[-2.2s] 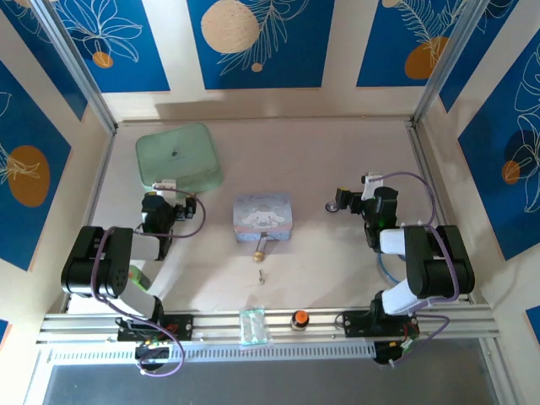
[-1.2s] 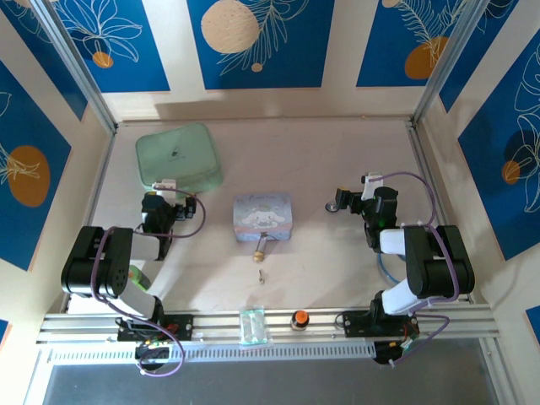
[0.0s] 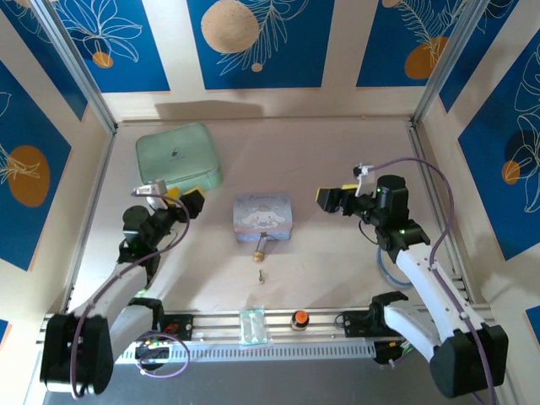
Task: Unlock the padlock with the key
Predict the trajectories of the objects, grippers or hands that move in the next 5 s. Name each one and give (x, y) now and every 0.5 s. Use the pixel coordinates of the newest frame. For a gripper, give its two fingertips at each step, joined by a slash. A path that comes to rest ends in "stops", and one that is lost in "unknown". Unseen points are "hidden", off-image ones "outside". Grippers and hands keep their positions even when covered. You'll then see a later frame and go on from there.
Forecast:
small metal key: (261, 276) hidden hidden hidden hidden hidden (262, 254) (263, 250) (262, 249) (263, 238) (265, 226)
robot's left gripper: (176, 188)/(198, 186) (202, 222)/(225, 222) (204, 233)/(228, 232) (204, 236)/(228, 234) (204, 236)/(228, 234) (207, 236)/(229, 235) (240, 234)/(254, 237) (260, 233)/(266, 235) (260, 232)/(264, 233) (262, 231)/(262, 231) (260, 209)/(261, 209)
robot's right gripper: (325, 185)/(351, 185) (277, 255)/(296, 248) (261, 273)/(272, 268) (259, 275)/(269, 271) (262, 274)/(268, 271) (269, 271)/(269, 271) (270, 249)/(270, 249) (270, 245)/(270, 245) (268, 243)/(268, 243) (267, 236)/(279, 234) (272, 219)/(278, 218)

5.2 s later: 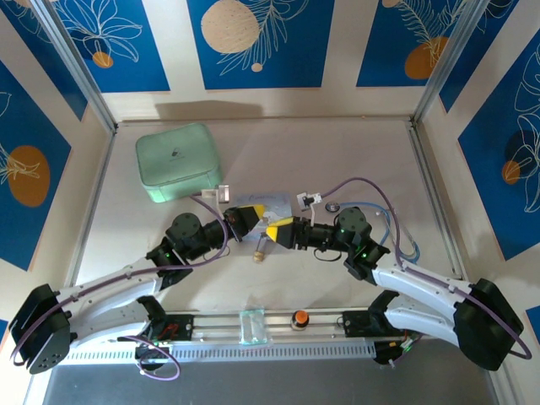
small metal key: (265, 222) (263, 219) (261, 217) (260, 216) (261, 220) (272, 226) (282, 232) (285, 235) (289, 237) (292, 235) (289, 240)
blue cartoon tin box: (262, 217) (262, 217) (262, 217) (262, 217) (262, 217) (262, 217) (262, 217) (262, 217) (265, 215) (268, 207) (268, 199)
robot's left gripper: (261, 205)/(261, 205) (260, 204)/(260, 204) (258, 203)/(259, 203) (259, 203)/(259, 203) (253, 204)/(258, 205) (246, 234)/(255, 234) (251, 251)/(263, 255) (258, 253)/(265, 256) (267, 252)/(271, 253) (275, 241)/(278, 241) (278, 230)/(280, 230)
robot's right gripper: (269, 220)/(273, 217) (265, 214)/(268, 212) (266, 209)/(269, 207) (265, 209)/(266, 208) (265, 211)/(265, 211) (285, 220)/(285, 220) (291, 227)/(291, 227) (295, 229)/(295, 229) (297, 233)/(297, 233) (304, 231)/(304, 231) (297, 238)/(297, 238)

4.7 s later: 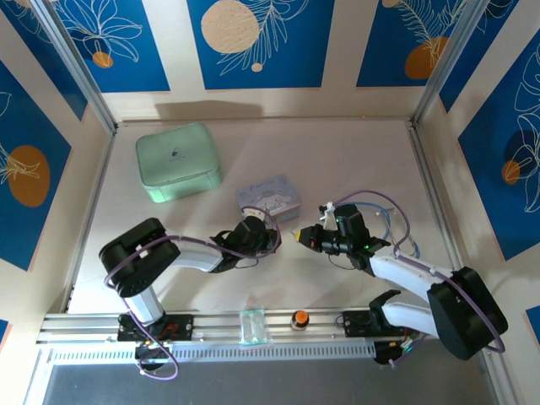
small metal key: (294, 234) (288, 242) (284, 240) (281, 236) (280, 233) (279, 230) stops
blue cartoon tin box: (269, 202) (267, 197) (265, 196) stops
robot's left gripper: (276, 235)/(279, 235) (278, 227)/(280, 226) (277, 225)/(279, 224) (274, 225)/(276, 223) (274, 222)/(276, 221) stops
robot's right gripper: (302, 232)/(302, 232) (294, 242)/(294, 242) (292, 238)/(292, 238) (288, 233)/(288, 233) (287, 230)/(287, 230) (286, 227)/(286, 227) (283, 226)/(283, 226) stops

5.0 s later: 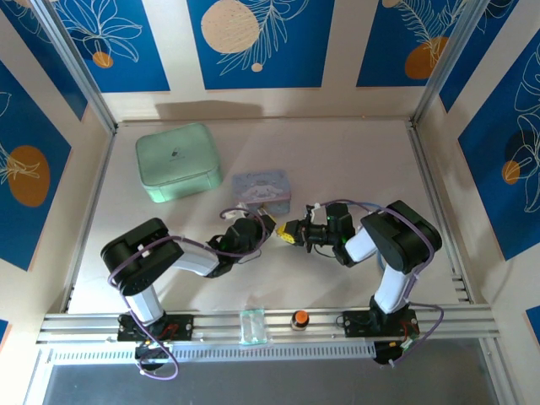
small metal key: (276, 230) (276, 229) (279, 228) (276, 230) (281, 230) (287, 229) (290, 223) hidden hidden hidden hidden
brass padlock: (268, 216) (269, 215) (271, 214) (270, 217) (274, 218) (278, 221) (280, 226) (279, 229) stops
blue cartoon tin box: (262, 194) (262, 193) (262, 192) (262, 194) (264, 195) (268, 197) (273, 201) stops
robot's left gripper: (272, 220)/(273, 219) (273, 219)/(275, 218) (275, 219)/(276, 217) (274, 221)/(276, 220) (279, 222)/(280, 220) (282, 226)/(283, 225) (282, 230)/(284, 229) (281, 235)/(283, 234) (276, 232)/(283, 229) stops
robot's right gripper: (281, 224)/(281, 224) (281, 224)/(281, 224) (284, 221)/(284, 221) (279, 225)/(279, 225) (283, 224)/(283, 224) (295, 220)/(295, 220) (297, 225)/(297, 225) (302, 229)/(309, 231) (302, 230)/(311, 230) (301, 236)/(307, 236) (312, 243)/(321, 243)

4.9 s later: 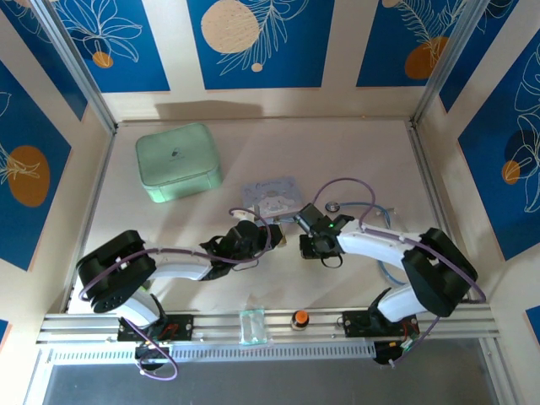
small metal key: hidden hidden hidden hidden hidden hidden hidden (300, 228) (278, 212) hidden hidden
robot's left gripper: (272, 230)/(279, 228) (272, 228)/(279, 226) (271, 227)/(278, 225) (270, 228)/(277, 226) (267, 227)/(274, 225) (266, 228)/(274, 226) (264, 225)/(272, 223) (261, 219)/(271, 217) (267, 219)/(272, 208) (266, 216)/(265, 204) (261, 213)/(260, 207)
robot's right gripper: (312, 246)/(319, 245) (309, 238)/(321, 239) (314, 238)/(319, 237) (315, 237)/(315, 237) (309, 228)/(316, 227) (304, 234)/(311, 232) (309, 233)/(309, 233) (305, 218)/(305, 218) (284, 200)/(284, 200) (266, 205)/(266, 205) (266, 204)/(266, 204)

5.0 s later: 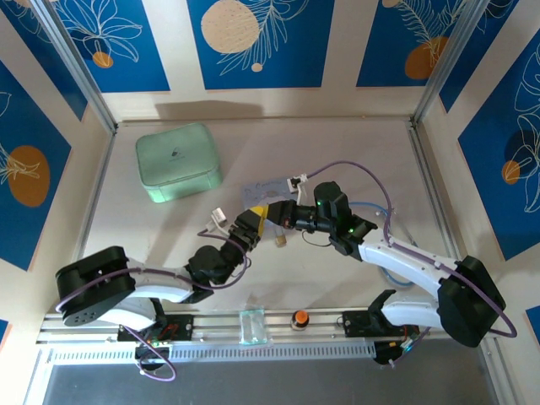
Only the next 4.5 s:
small metal key: hidden hidden (262, 221) (263, 221) (266, 219) hidden (278, 275) (311, 290) stops
robot's left gripper: (261, 213)/(260, 207) (259, 213)/(259, 210) (256, 214)/(256, 213) (254, 218)/(255, 215) (258, 221)/(262, 212) (264, 217)/(263, 209) (264, 215)/(263, 210) (256, 216)/(259, 210) (246, 221)/(267, 223) (218, 219)/(248, 226)
robot's right gripper: (266, 204)/(266, 204) (269, 204)/(269, 204) (268, 208)/(268, 208) (269, 210)/(269, 210) (269, 207)/(269, 207) (269, 205)/(269, 205) (270, 206)/(270, 206) (284, 215)/(287, 216) (304, 255)/(316, 256) (309, 261)/(321, 261)

